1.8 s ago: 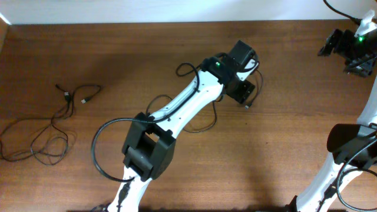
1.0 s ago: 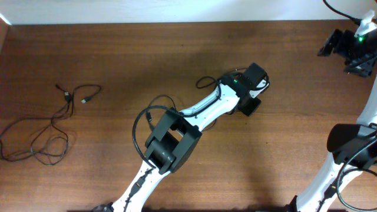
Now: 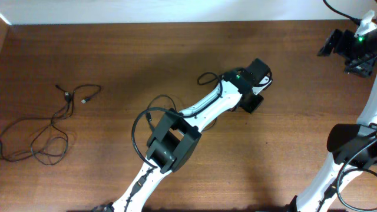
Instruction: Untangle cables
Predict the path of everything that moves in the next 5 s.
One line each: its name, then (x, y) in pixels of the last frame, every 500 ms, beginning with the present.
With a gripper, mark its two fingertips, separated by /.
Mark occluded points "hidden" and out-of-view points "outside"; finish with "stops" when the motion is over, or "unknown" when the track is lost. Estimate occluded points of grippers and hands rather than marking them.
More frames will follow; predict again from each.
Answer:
short black USB cable: (206, 104) (206, 104) (197, 94) (187, 88) (187, 88) (187, 88) (187, 88) (187, 88) (182, 84) (176, 82) (176, 82)
robot's left gripper: (248, 100)/(255, 104) (248, 104)/(251, 106) (225, 72)/(228, 73) (171, 83)/(176, 85) (162, 74)/(188, 83) (162, 54)/(192, 61) (168, 93)/(194, 88) (171, 102)/(194, 96) (175, 95)/(175, 95) (163, 87)/(163, 87) (194, 91)/(203, 96)

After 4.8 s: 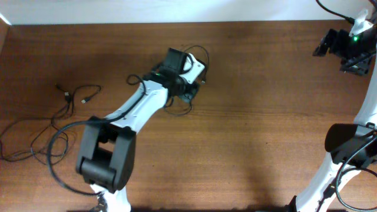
short black USB cable: (176, 82) (176, 82) (176, 82) (176, 82) (170, 89) (163, 96) stops
robot's left gripper: (188, 84)/(196, 90) (195, 71)/(212, 78) (203, 78)/(213, 82) (203, 77)/(207, 78) (189, 84)/(192, 85) (135, 119)/(138, 119) (150, 111)/(167, 112) (152, 99)/(168, 101) (148, 97)/(164, 98) (148, 94)/(164, 95) (141, 100)/(162, 100)

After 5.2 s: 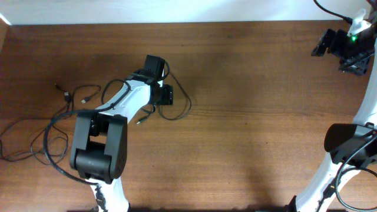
short black USB cable: (164, 99) (166, 89) (54, 60) (28, 62) (36, 78) stops
robot's left gripper: (150, 99)/(168, 99) (160, 90)/(160, 90) (46, 56)/(46, 56) (17, 58)/(26, 51) (32, 98)/(54, 82) (9, 65)/(39, 49) (4, 59)/(42, 41) (7, 64)/(45, 46) stops
robot's right gripper: (313, 54)/(339, 67) (313, 54)/(339, 67) (312, 54)/(339, 67) (312, 54)/(339, 67) (312, 54)/(339, 67) (311, 54)/(336, 66) (306, 48)/(345, 55) (321, 61)/(365, 65) (308, 58)/(354, 57) (300, 77)/(343, 73) (282, 115)/(318, 113)

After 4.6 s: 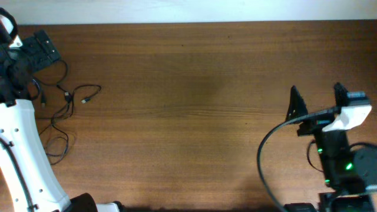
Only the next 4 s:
robot's left gripper: (8, 64)/(46, 46) (8, 64)/(46, 46) (8, 64)/(46, 46) (8, 64)/(46, 46) (11, 63)/(49, 46) (64, 97)/(99, 87) (84, 125)/(118, 119) (92, 132)/(125, 129) (93, 132)/(126, 129)
robot's right gripper: (295, 86)/(336, 83) (281, 117)/(316, 115) (272, 128)/(303, 127) stops

